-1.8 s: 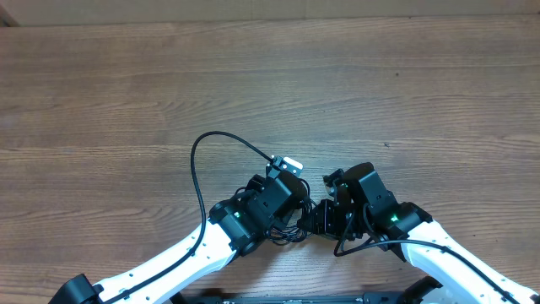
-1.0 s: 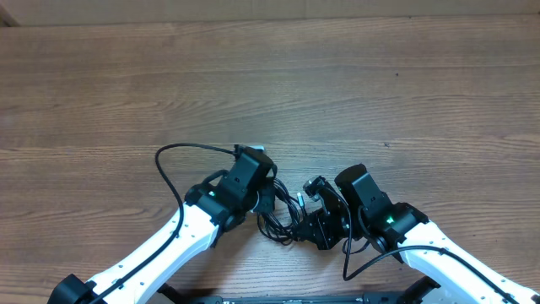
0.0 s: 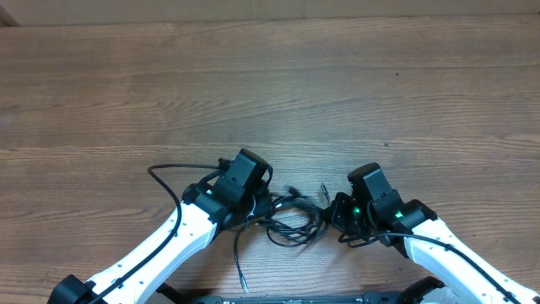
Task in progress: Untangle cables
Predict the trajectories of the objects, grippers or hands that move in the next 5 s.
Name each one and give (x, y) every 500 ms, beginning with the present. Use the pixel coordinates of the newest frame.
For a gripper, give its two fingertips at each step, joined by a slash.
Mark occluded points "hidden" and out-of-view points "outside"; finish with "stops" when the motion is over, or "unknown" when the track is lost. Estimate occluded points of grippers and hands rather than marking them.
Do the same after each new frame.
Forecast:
tangled black cables: (285, 223) (271, 226) (263, 228) (263, 229) (263, 230) (263, 230) (262, 230) (258, 222) stops
robot's left gripper: (260, 202)/(260, 202) (218, 210)/(252, 188) (243, 187)/(266, 185) (259, 210)/(284, 218) (260, 209)/(298, 216) (269, 218)/(298, 210) (282, 214)/(284, 214) (271, 200)/(276, 195) (264, 193)/(290, 167) (265, 194)/(286, 182) (272, 202)/(286, 190)
robot's right gripper: (326, 217)/(329, 218) (318, 201)/(350, 220) (317, 201)/(347, 218) (326, 198)/(359, 214) stops

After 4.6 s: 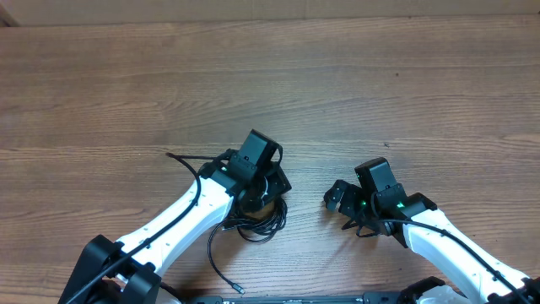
tangled black cables: (257, 220) (256, 219) (255, 218) (257, 212) (262, 196) (267, 193) (280, 187) (293, 183) (290, 183) (284, 184) (278, 190)
robot's left gripper: (269, 196)/(288, 184) (272, 204)/(285, 193) (277, 202)/(277, 202) (279, 188)/(279, 188) (270, 202)/(271, 202) (272, 196)/(272, 197) (286, 195)/(286, 196) (306, 193)/(307, 193) (280, 196)/(280, 196) (210, 187)/(231, 186) (217, 190)/(234, 191)
robot's right gripper: (329, 197)/(362, 213) (329, 197)/(362, 212) (329, 197)/(362, 212) (316, 202)/(348, 213) (291, 206)/(309, 207) (288, 198)/(299, 200) (292, 190)/(302, 194) (288, 190)/(290, 190) (316, 203)/(316, 203) (310, 190)/(310, 190) (286, 194)/(286, 194)

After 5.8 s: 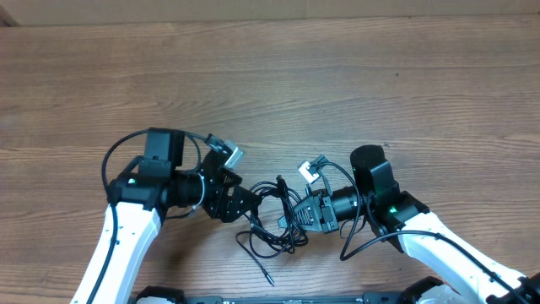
tangled black cables: (276, 220) (277, 219) (277, 217) (275, 214) (277, 219) (277, 220) (275, 217) (268, 207) (259, 197) (251, 186) (249, 186)
robot's left gripper: (242, 182)/(261, 200) (262, 199)/(262, 199) (260, 200)/(262, 201) (252, 193)/(266, 209) (262, 194)/(268, 204) (269, 204)/(270, 206) (266, 201)/(266, 201) (244, 187)/(244, 187) (217, 176)/(217, 176) (227, 180)/(227, 180) (231, 182)/(231, 182)
robot's right gripper: (281, 222)/(281, 222) (281, 223)/(281, 223) (283, 218)/(283, 218) (280, 217)/(280, 217) (281, 222)/(281, 222) (281, 223)/(281, 223) (286, 215)/(286, 215) (307, 201)/(307, 201) (340, 206)/(347, 212) (294, 206)/(307, 208) (274, 212)/(289, 216)

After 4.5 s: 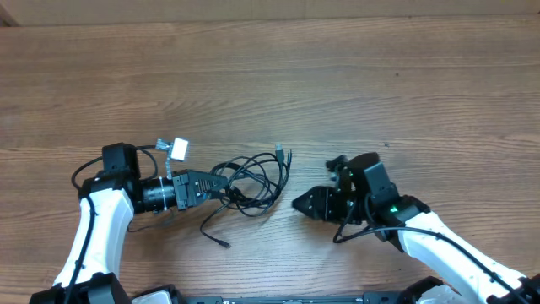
tangled black cables: (251, 186) (249, 186) (248, 187) (249, 189) (253, 191) (262, 194) (267, 193) (283, 190) (285, 193) stops
robot's left gripper: (227, 180)/(227, 180) (231, 182)/(231, 182) (231, 180)/(231, 180) (232, 183)/(232, 183) (233, 188)/(233, 188) (249, 192)/(249, 192) (253, 193)/(254, 193) (281, 176)/(281, 176) (275, 188)/(275, 188) stops
robot's right gripper: (294, 206)/(307, 208) (274, 212)/(289, 216) (279, 193)/(293, 204) (278, 181)/(298, 190) (300, 177)/(331, 191) stops

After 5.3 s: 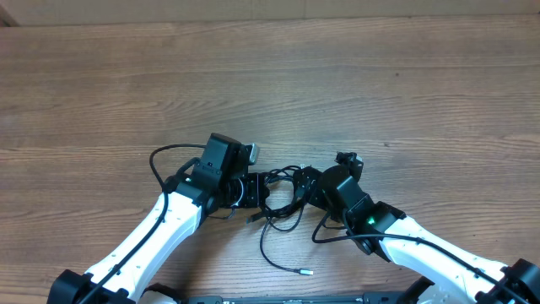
robot's left gripper: (267, 193)/(268, 193) (265, 195)/(265, 195) (240, 198)/(265, 186) (229, 204)/(251, 191) (241, 201)/(241, 200) (240, 208)/(251, 202) (245, 203)/(256, 197) (257, 198)/(272, 193) (242, 172)/(260, 166) (252, 180)/(266, 176) (272, 187)/(273, 187)
robot's right gripper: (298, 174)/(329, 189) (286, 185)/(315, 197) (289, 191)/(312, 200) (289, 190)/(314, 199) (288, 189)/(316, 199) (288, 189)/(316, 200) (287, 188)/(317, 200) (288, 187)/(319, 198) (289, 187)/(320, 198) (294, 191)/(319, 200) (302, 193)/(323, 201)

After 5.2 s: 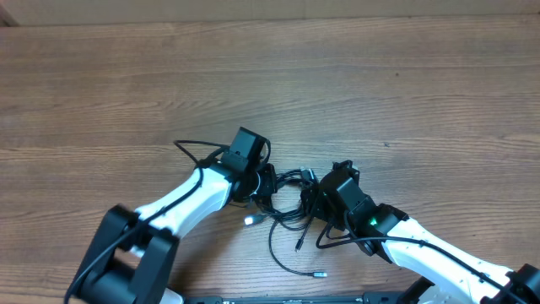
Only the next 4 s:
tangled black cables: (284, 205) (278, 209) (274, 212) (279, 214) (283, 216) (287, 213) (290, 199) (301, 200) (306, 201)
robot's left gripper: (272, 187)/(272, 187) (260, 190)/(260, 190) (256, 195)/(256, 195) (259, 195)/(259, 195) (272, 195)/(272, 195) (271, 197)/(272, 197) (261, 190)/(261, 190) (279, 188)/(280, 188) (281, 183)/(282, 183)
robot's right gripper: (305, 195)/(320, 201) (289, 193)/(299, 197) (284, 193)/(290, 201) (279, 187)/(286, 199) (278, 182)/(284, 195) (287, 189)/(287, 190) (288, 167)/(288, 167) (316, 166)/(316, 166) (334, 171)/(335, 173)

